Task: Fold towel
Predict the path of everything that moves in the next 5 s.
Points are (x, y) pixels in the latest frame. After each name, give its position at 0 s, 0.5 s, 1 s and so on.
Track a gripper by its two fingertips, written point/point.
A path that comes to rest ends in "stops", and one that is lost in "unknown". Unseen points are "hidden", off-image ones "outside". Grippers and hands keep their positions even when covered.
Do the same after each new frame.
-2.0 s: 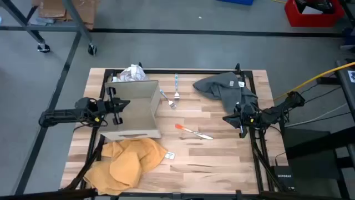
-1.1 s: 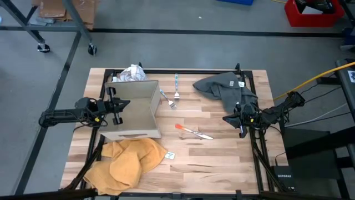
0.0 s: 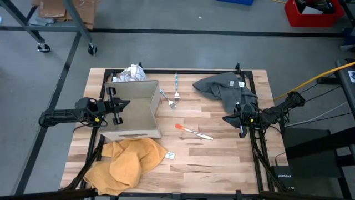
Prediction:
robot's left gripper: (133, 104)/(133, 104) (133, 104)/(133, 104) (133, 104)/(133, 104) (122, 98)/(122, 98) (111, 93)/(111, 93) (109, 92)/(109, 92) (109, 89)/(109, 89) stops
robot's right gripper: (222, 120)/(222, 119) (222, 120)/(222, 119) (222, 119)/(222, 119) (225, 112)/(225, 111) (228, 105)/(228, 105) (233, 96)/(233, 95) (232, 92)/(235, 87) (235, 87)/(240, 84) (230, 91)/(235, 89) (227, 87)/(232, 82) (230, 77)/(235, 72)

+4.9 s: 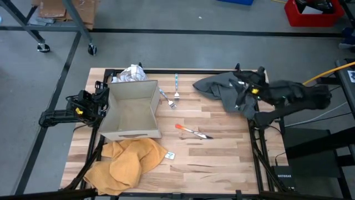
dark gray towel: (226, 92) (226, 92) (226, 92) (226, 92) (226, 92) (226, 92) (225, 94) (215, 99) (197, 91) (195, 82) (195, 79)
robot's left gripper: (111, 90)/(111, 90) (113, 90)/(113, 90) (114, 91)/(114, 91) (114, 91)/(114, 91) (116, 92)/(116, 92) (116, 92)/(116, 92) (116, 92)/(116, 92) (116, 92)/(116, 92) (115, 92)/(115, 92) (92, 86)/(92, 86) (131, 78)/(131, 78)
robot's right gripper: (228, 79)/(232, 73) (238, 85)/(243, 81) (232, 99)/(236, 94) (236, 110)/(240, 105) (237, 115)/(241, 111) (233, 114)/(235, 111) (227, 113)/(227, 113) (204, 101)/(204, 101) (196, 72)/(196, 72) (192, 52)/(192, 52) (192, 47)/(192, 47)

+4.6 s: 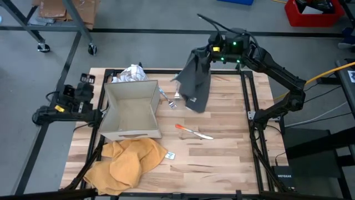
dark gray towel: (195, 81) (195, 79) (195, 77) (191, 76) (188, 76) (187, 76) (184, 75) (181, 80) (180, 91) (179, 93) (180, 95)
robot's left gripper: (91, 85)/(91, 85) (143, 78)/(143, 79) (164, 69)/(167, 76) (171, 68)/(174, 75) (175, 68)/(178, 74) (175, 70)/(176, 71) (163, 59)/(163, 59) (154, 55)/(154, 55) stops
robot's right gripper: (192, 50)/(192, 50) (192, 47)/(192, 46) (191, 40)/(191, 40) (191, 35)/(191, 35) (184, 36)/(184, 36) (184, 36)/(184, 36) (188, 29)/(188, 28) (188, 44)/(189, 42) (194, 62)/(196, 58) (193, 89)/(194, 85) (192, 105)/(193, 100)

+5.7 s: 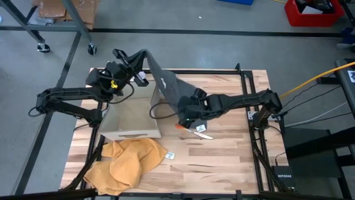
dark gray towel: (179, 96) (179, 96) (179, 96) (179, 96) (179, 96) (179, 96) (180, 95) (179, 89) (185, 77) (193, 61) (196, 51)
robot's left gripper: (144, 51)/(144, 51) (144, 51)/(144, 51) (144, 52)/(144, 52) (145, 53)/(145, 53) (145, 53)/(145, 53) (145, 53)/(145, 53) (147, 56)/(147, 56) (143, 53)/(143, 53) (146, 29)/(146, 29) outside outside
robot's right gripper: (183, 108)/(185, 103) (176, 117)/(178, 113) (175, 116)/(178, 112) (173, 113)/(176, 109) (174, 111)/(177, 107) (187, 105)/(187, 104) (196, 83)/(196, 83) (215, 55)/(215, 55) (232, 30)/(232, 30) (249, 2)/(249, 2) outside

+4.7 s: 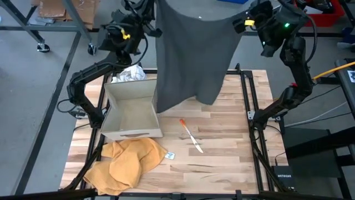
dark gray towel: (195, 54) (197, 48) (203, 46) (208, 50) (210, 60) (216, 76) (222, 89) (216, 94) (208, 92) (205, 94) (205, 108)
robot's left gripper: outside outside outside (164, 6)/(164, 6) (157, 18)/(157, 18) (159, 38)/(159, 38) (162, 56)/(162, 56) (185, 42)/(185, 42) (186, 34)/(186, 34) (183, 52)/(183, 52) (178, 81)/(178, 81)
robot's right gripper: outside outside (274, 2)/(274, 2) (283, 11)/(283, 11) (281, 19)/(281, 19) (293, 32)/(293, 32) (303, 36)/(303, 36) (276, 39)/(276, 39) (258, 43)/(258, 43) (256, 60)/(256, 60) (250, 81)/(250, 81)

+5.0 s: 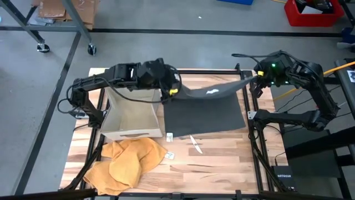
dark gray towel: (205, 108) (206, 110) (206, 112) stops
robot's left gripper: (178, 81)/(178, 81) (177, 102)/(177, 102) (177, 117)/(177, 117) (177, 132)/(177, 132) (174, 133)/(174, 133) (174, 120)/(174, 120) (174, 112)/(174, 112) (174, 107)/(174, 107) (168, 106)/(169, 106) (166, 98)/(169, 101) (166, 97)/(170, 101)
robot's right gripper: (250, 81)/(250, 81) (243, 98)/(243, 98) (249, 104)/(249, 104) (251, 120)/(251, 120) (249, 119)/(249, 119) (249, 110)/(249, 110) (249, 108)/(249, 108) (246, 102)/(246, 102) (244, 102)/(244, 102) (243, 98)/(245, 95) (242, 101)/(245, 97)

